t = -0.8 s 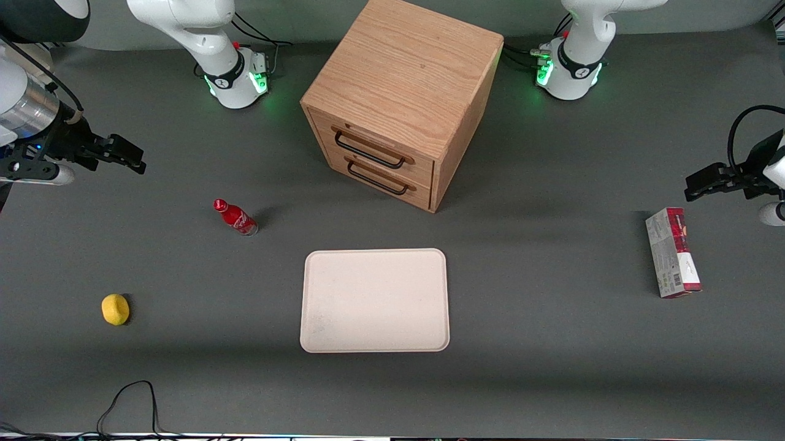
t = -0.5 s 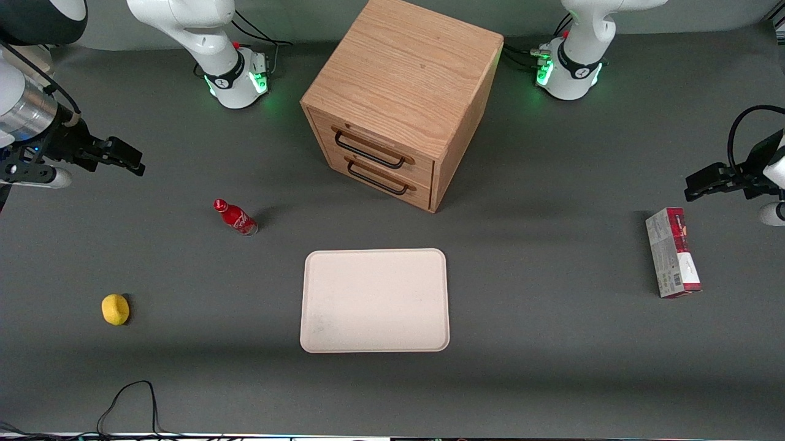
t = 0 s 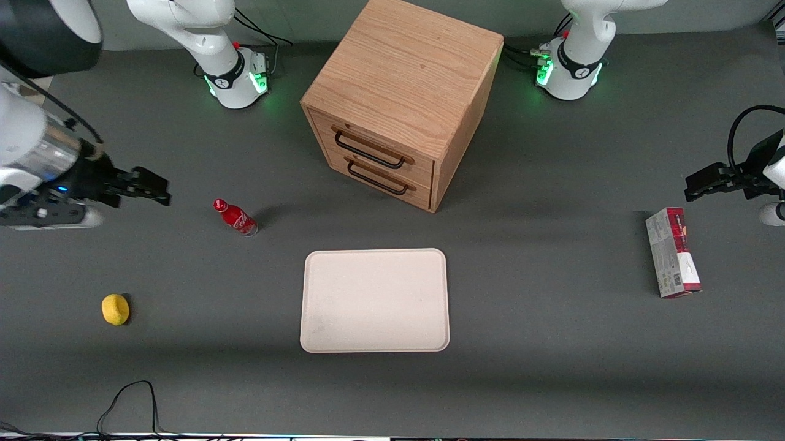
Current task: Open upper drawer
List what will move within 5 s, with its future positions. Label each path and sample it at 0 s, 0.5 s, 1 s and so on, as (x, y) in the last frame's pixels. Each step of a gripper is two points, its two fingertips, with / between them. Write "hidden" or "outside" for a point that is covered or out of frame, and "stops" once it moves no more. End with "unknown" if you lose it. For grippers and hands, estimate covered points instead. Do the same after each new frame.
wooden upper drawer with black handle: (395, 103) (395, 103) (395, 103) (395, 103) (395, 103) (395, 103) (395, 103) (385, 123) (371, 147) (358, 171) (350, 187)
gripper: (123, 204)/(169, 202) (254, 193)/(294, 168) (325, 162)/(355, 127) (341, 177)/(360, 140) (343, 179)/(358, 142) (349, 186)/(362, 150) (351, 189)/(364, 153) (343, 212)/(356, 177) (329, 235)/(344, 200) (297, 258)/(317, 223) (272, 281)/(295, 245)

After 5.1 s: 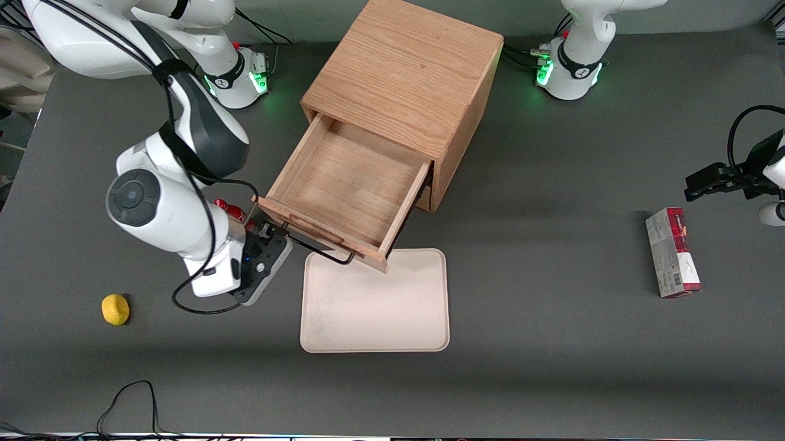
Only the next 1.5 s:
gripper: (261, 289)/(286, 252) (180, 267)/(213, 236) (89, 193)/(131, 182) (100, 145)/(144, 140)

